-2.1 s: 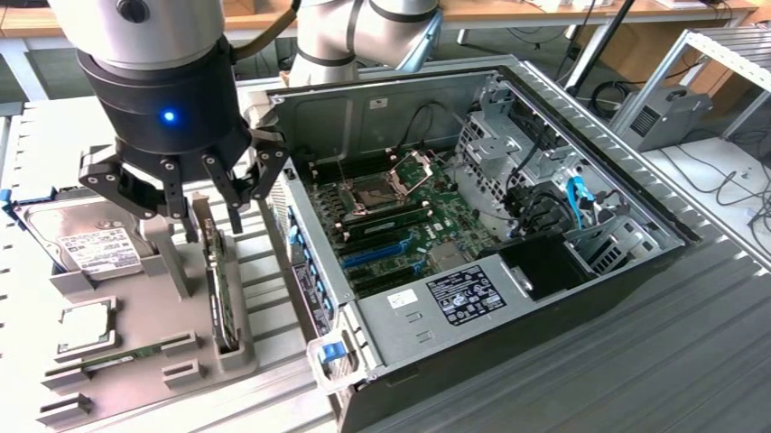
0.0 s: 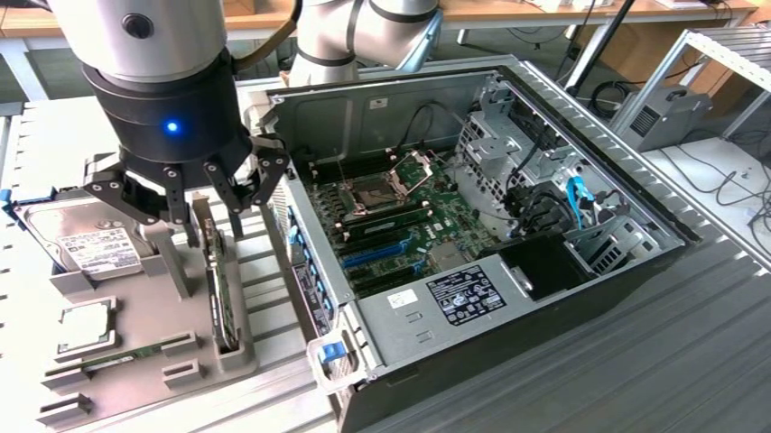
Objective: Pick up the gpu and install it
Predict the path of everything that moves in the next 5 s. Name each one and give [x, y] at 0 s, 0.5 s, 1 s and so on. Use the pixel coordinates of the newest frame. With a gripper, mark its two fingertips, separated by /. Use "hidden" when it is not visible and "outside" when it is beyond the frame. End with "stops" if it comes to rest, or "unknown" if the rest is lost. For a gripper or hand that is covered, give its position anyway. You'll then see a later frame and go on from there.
gripper: [237, 231]/[199, 239] [238, 232]/[199, 240] [238, 233]/[200, 241] [238, 234]/[200, 242] [238, 235]/[201, 243] [239, 236]/[201, 244] [239, 237]/[201, 245] [239, 238]/[202, 246] [239, 239]/[202, 247] [239, 240]/[202, 248] [241, 248]/[205, 255]

